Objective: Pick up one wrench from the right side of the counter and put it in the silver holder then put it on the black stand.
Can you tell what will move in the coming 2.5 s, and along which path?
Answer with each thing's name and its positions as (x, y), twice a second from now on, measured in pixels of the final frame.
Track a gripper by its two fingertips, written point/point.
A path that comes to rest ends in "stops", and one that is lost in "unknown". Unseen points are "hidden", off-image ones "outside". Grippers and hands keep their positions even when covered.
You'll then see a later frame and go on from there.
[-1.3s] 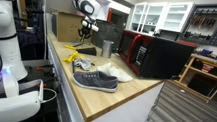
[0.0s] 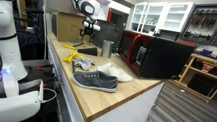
gripper: (89, 42)/(82, 41) (93, 39)/(84, 37) (94, 35)/(85, 35) (93, 32)/(85, 32) (95, 30)/(87, 30) (95, 30)/(89, 30)

